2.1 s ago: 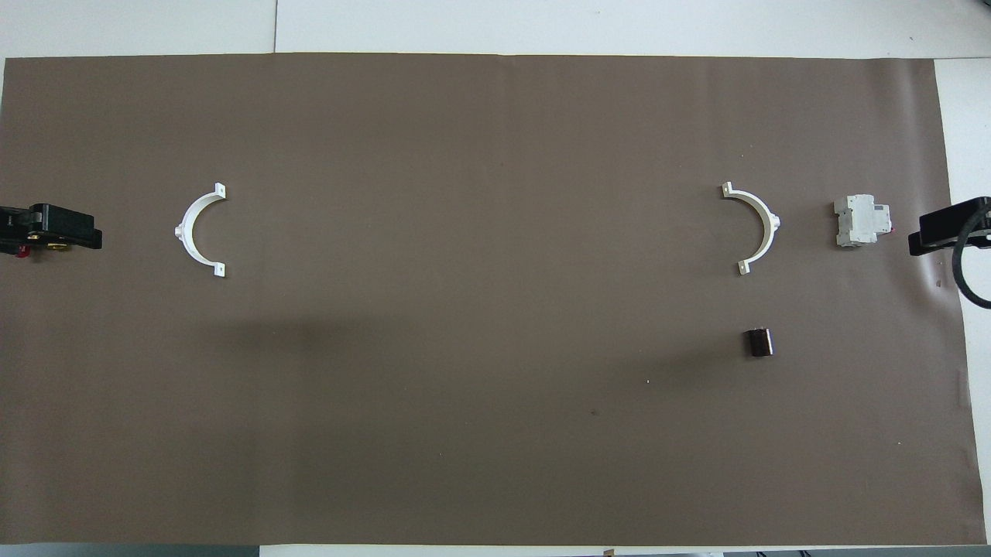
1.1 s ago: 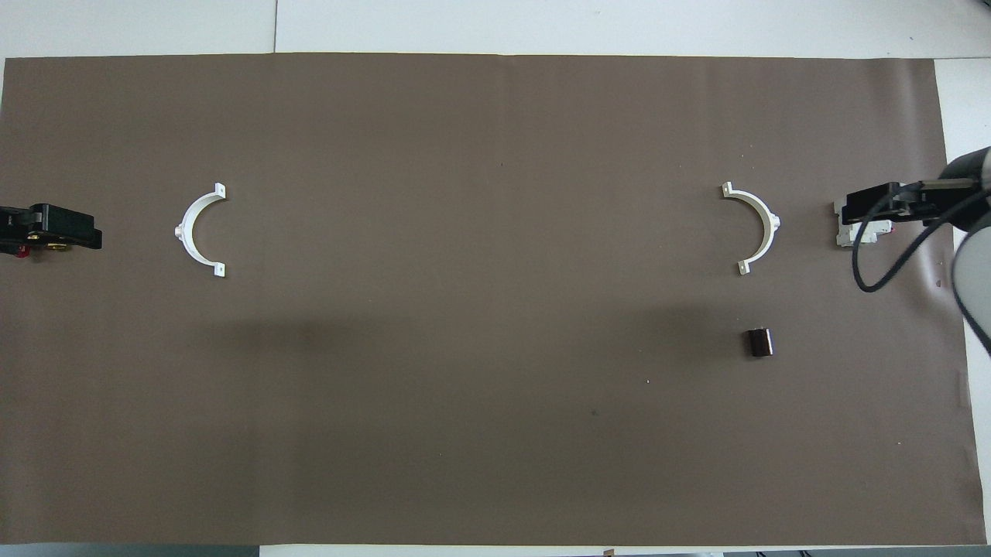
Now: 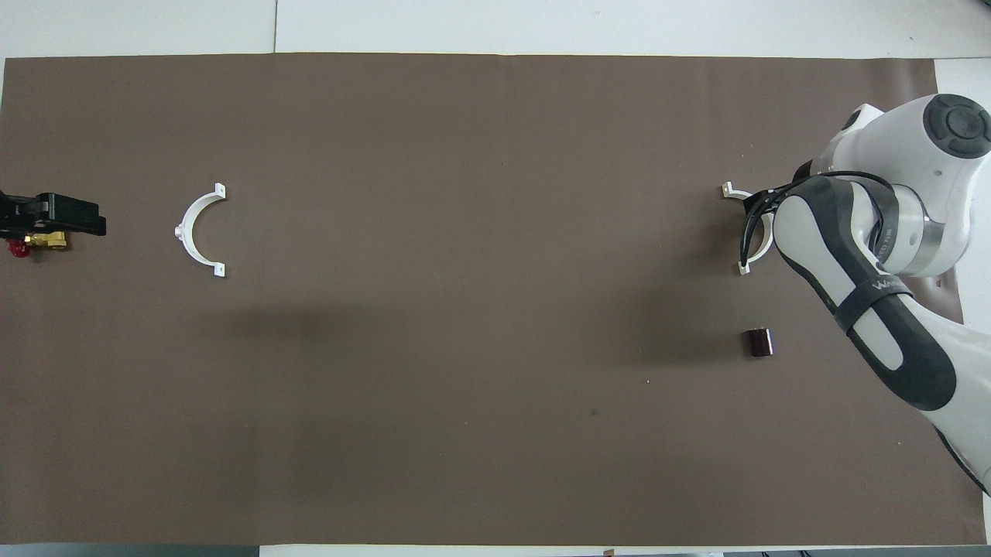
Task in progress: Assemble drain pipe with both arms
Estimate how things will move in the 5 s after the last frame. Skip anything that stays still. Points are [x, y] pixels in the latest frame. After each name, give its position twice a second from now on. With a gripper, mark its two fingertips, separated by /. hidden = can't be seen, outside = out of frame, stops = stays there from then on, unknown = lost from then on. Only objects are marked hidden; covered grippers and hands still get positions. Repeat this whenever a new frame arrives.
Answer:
white half-ring pipe clamp: [201, 229] [201, 229] [201, 229] [201, 229] [201, 225] [208, 216] [228, 205] [331, 218] [407, 233] [436, 238] [436, 232]
white half-ring pipe clamp: [751, 227] [751, 227] [751, 227] [748, 225] [629, 209] [507, 213] [480, 231] [474, 231] stops
robot's left gripper: [95, 225]/[18, 230] [144, 203]/[78, 207] [184, 200]/[125, 203] [201, 224]/[153, 227] [186, 226]/[174, 227] [171, 215]/[158, 215] [204, 202]/[191, 202] [312, 214]/[299, 215] [390, 245]/[379, 247] [416, 238]/[404, 240] [415, 233]/[403, 235]
robot's right gripper: [798, 200]/[751, 209] [782, 213]/[750, 221] [779, 214]/[753, 220] [770, 215]/[759, 217] [651, 176]/[639, 179] [523, 207]/[511, 209] [503, 225]/[492, 228] [498, 225]/[487, 227] [533, 190]/[486, 198] [682, 139]/[621, 146] [698, 139]/[637, 144]

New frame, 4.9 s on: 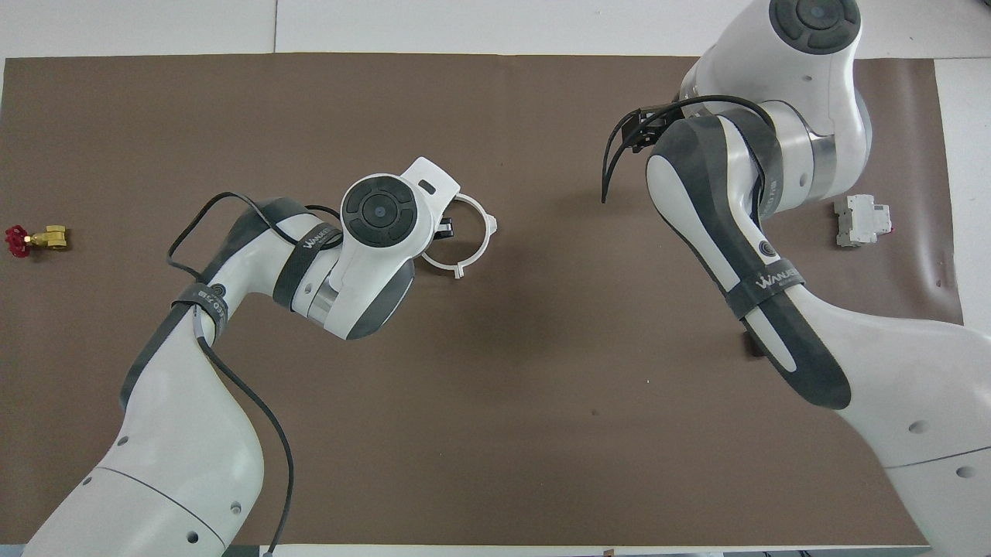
robot's left gripper: [416, 233]/[404, 235] [416, 234]/[404, 236] [418, 235]/[407, 238] [420, 234]/[409, 236] [423, 233]/[407, 236] [439, 225]/[387, 236] [356, 204]/[300, 214] [242, 222]/[180, 225] [134, 235]/[65, 240] [83, 226]/[6, 227] [70, 228]/outside
robot's right gripper: [698, 139]/[638, 144] [701, 139]/[640, 143] [717, 132]/[654, 135] [754, 140]/[688, 142] [915, 204]/[831, 198] outside/[905, 253] outside/[929, 257] outside/[921, 250] outside/[922, 251] outside/[918, 251] outside/[917, 239]

